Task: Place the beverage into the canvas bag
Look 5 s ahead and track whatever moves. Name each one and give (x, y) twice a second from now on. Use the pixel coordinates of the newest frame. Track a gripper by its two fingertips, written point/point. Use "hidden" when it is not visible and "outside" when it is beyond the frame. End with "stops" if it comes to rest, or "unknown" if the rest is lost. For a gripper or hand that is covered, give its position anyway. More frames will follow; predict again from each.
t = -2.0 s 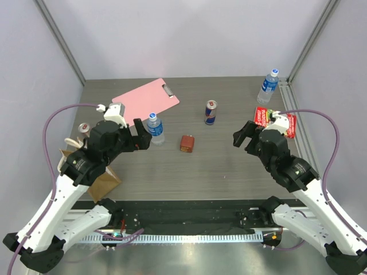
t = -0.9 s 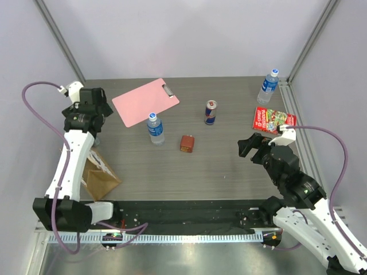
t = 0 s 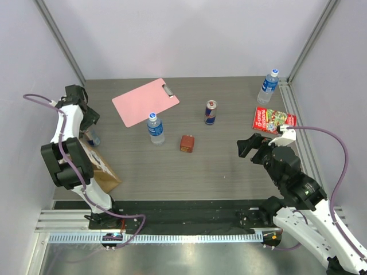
blue and silver drink can: (89, 135) (90, 135) (89, 133) hidden hidden hidden (71, 127) (71, 127) (74, 128) (77, 129) (86, 145)
brown canvas bag: (92, 170) (92, 170) (92, 170) (92, 170) (92, 170) (91, 171) (88, 172) (87, 172) (89, 169) (94, 162) (95, 161)
robot's left gripper: (82, 136)/(94, 124) (85, 135)/(93, 128) (84, 128)/(93, 120) (63, 133)/(73, 122) (64, 137)/(74, 125) (60, 134)/(71, 124) (60, 131)/(72, 121) (59, 131)/(71, 121) (63, 130)/(75, 121) (67, 131)/(79, 122) (77, 147)/(89, 139)
robot's right gripper: (238, 141)/(258, 145) (238, 142)/(258, 145) (237, 142)/(257, 146) (209, 140)/(222, 140) (135, 155)/(145, 144) (112, 173)/(117, 161) (105, 178)/(109, 165) (106, 182)/(109, 167) (103, 175)/(103, 173) (114, 154)/(114, 153) (115, 154)/(115, 154)

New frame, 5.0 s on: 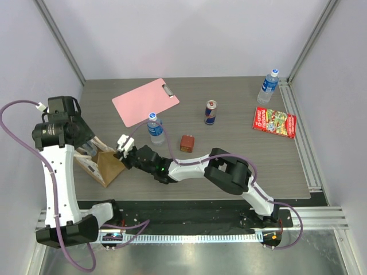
blue and silver drink can: (85, 144) (89, 146) (97, 150) hidden hidden hidden (111, 160) (110, 160) hidden hidden hidden
robot's left gripper: (77, 146)/(89, 138) (81, 148)/(93, 140) (90, 152)/(101, 145) (98, 159)/(108, 152) (101, 162)/(111, 154) (102, 162)/(113, 153) (93, 152)/(109, 139) (106, 126)/(128, 119) (138, 119)/(159, 118) (147, 122)/(164, 123) (150, 123)/(162, 123)
robot's right gripper: (115, 154)/(115, 154) (115, 157)/(115, 156) (115, 157)/(115, 157) (115, 157)/(115, 157) (114, 160)/(118, 154) (127, 160)/(134, 152) (165, 157)/(180, 143) (201, 164)/(220, 153) (211, 166)/(230, 157) stops

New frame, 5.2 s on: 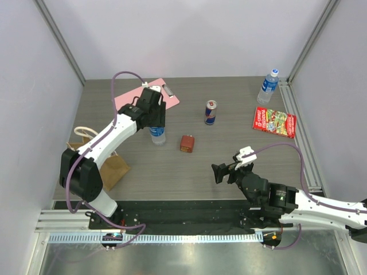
blue and silver drink can: hidden hidden (110, 160) (110, 160) (110, 160) (114, 159) (118, 159) (120, 159) stops
brown canvas bag: (100, 163) (100, 163) (100, 163) (100, 163) (100, 163) (103, 163) (106, 163) (108, 162) stops
water bottle with blue label: (157, 129) (150, 129) (133, 126) (98, 134) (90, 142) (93, 150) (97, 154) (101, 155) (104, 157) (107, 163) (107, 164)
robot's left gripper: (150, 123)/(162, 123) (145, 127)/(157, 127) (125, 114)/(139, 112) (86, 125)/(103, 121) (77, 132)/(94, 127) (81, 144)/(96, 139) (90, 148)/(104, 142) (90, 151)/(103, 144) (96, 156)/(108, 149) (100, 164)/(112, 157) (99, 166)/(115, 153)
robot's right gripper: (212, 165)/(232, 157) (213, 165)/(233, 157) (212, 165)/(232, 157) (211, 166)/(231, 158) (211, 167)/(231, 158) (210, 167)/(230, 159) (209, 168)/(228, 159) (187, 172)/(196, 166) (144, 181)/(145, 180) (138, 181)/(138, 181) (135, 180)/(136, 180)

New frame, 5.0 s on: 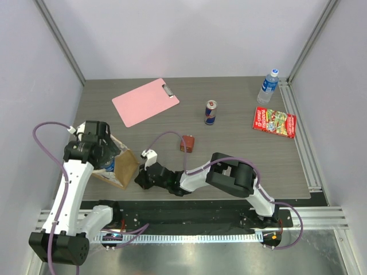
blue and silver drink can: (210, 113) (210, 113) (210, 113) (210, 113) (210, 113) (210, 113) (210, 113) (213, 119) (216, 126) (204, 146) (196, 161)
robot's left gripper: (99, 166)/(115, 154) (95, 164)/(111, 152) (97, 158)/(102, 154) (98, 159)/(104, 156) (85, 148)/(106, 134) (116, 134)/(137, 129) (133, 138)/(152, 138) (133, 135)/(152, 135) stops
robot's right gripper: (135, 180)/(136, 180) (135, 180)/(136, 179) (136, 179)/(136, 179) (136, 179)/(136, 179) (138, 180)/(142, 177) (186, 130)/(205, 127) (208, 114)/(227, 112) (205, 106)/(218, 104) (210, 112)/(221, 110) (198, 150)/(209, 144) (185, 169)/(195, 162)

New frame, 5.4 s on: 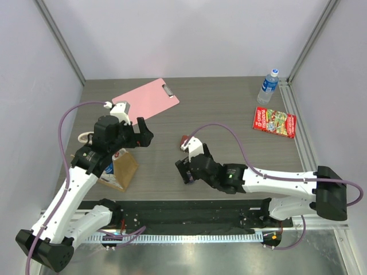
blue and silver drink can: (189, 173) (189, 173) (189, 173) (189, 173) (186, 170) (180, 164) hidden hidden hidden hidden (95, 144)
robot's left gripper: (133, 134)/(152, 134) (146, 139)/(165, 142) (173, 158)/(191, 169) (178, 159)/(195, 170) (185, 165)/(196, 172) (180, 161)/(190, 166) (140, 127)/(153, 129) (84, 124)/(97, 119) (78, 130)/(91, 125) (78, 137)/(91, 131) (82, 138)/(94, 132)
robot's right gripper: (181, 170)/(197, 158) (212, 140)/(232, 138) (221, 146)/(241, 145) (221, 146)/(241, 146) (221, 148)/(240, 147) (220, 148)/(239, 147) (218, 148)/(237, 147) stops

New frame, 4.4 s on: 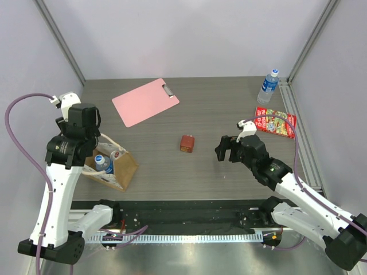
blue and silver drink can: hidden (95, 143) (95, 146) (98, 148) (100, 150) (100, 152) stops
robot's left gripper: (75, 134)/(88, 128) (83, 138)/(95, 132) (79, 140)/(90, 133) (83, 142)/(93, 135) (85, 144)/(94, 136) (84, 145)/(97, 134) (82, 140)/(97, 127) (99, 127)/(119, 118) (113, 128)/(132, 124) (114, 131)/(133, 129) (113, 133)/(132, 132)
robot's right gripper: (216, 149)/(235, 147) (216, 149)/(234, 147) (215, 149)/(234, 147) (215, 148)/(234, 146) (215, 148)/(234, 146) (215, 148)/(234, 146) (215, 149)/(233, 147) (236, 112)/(256, 116) (259, 89)/(277, 96) (264, 78)/(282, 84) (265, 74)/(277, 78)

